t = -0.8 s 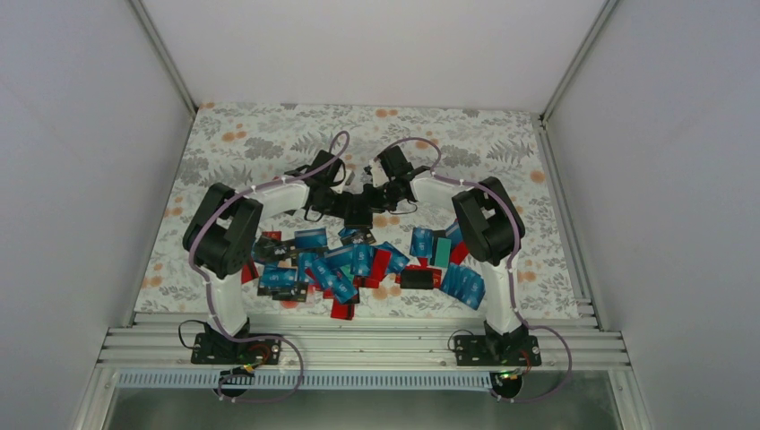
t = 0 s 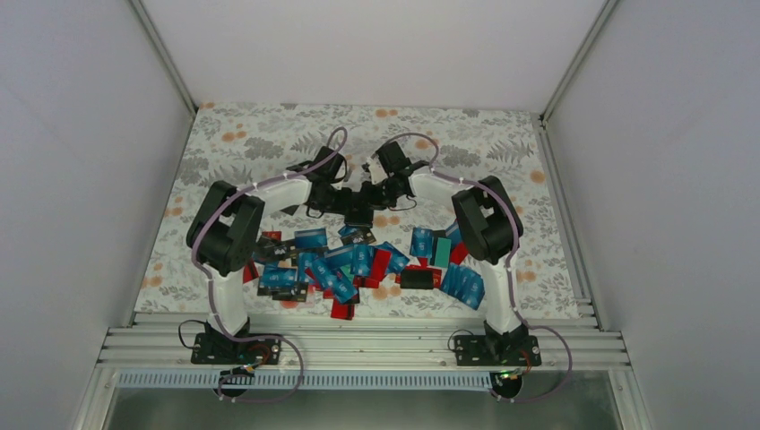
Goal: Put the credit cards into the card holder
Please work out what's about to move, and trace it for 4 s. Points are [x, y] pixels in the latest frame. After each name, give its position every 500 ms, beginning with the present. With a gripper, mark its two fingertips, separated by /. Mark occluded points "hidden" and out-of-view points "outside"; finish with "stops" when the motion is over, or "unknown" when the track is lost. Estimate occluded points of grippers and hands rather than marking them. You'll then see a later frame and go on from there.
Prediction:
robot's left gripper: [340, 206]/[350, 208] [309, 162]/[345, 167] [256, 134]/[303, 137] [242, 162]/[282, 165] [222, 198]/[261, 196] [206, 186]/[244, 181] [226, 183]/[264, 184] stops
robot's right gripper: [355, 206]/[360, 206] [352, 165]/[382, 161] [411, 125]/[452, 125] [445, 151]/[485, 155] [469, 189]/[505, 197] [477, 180]/[512, 188] [473, 184]/[508, 186] stops

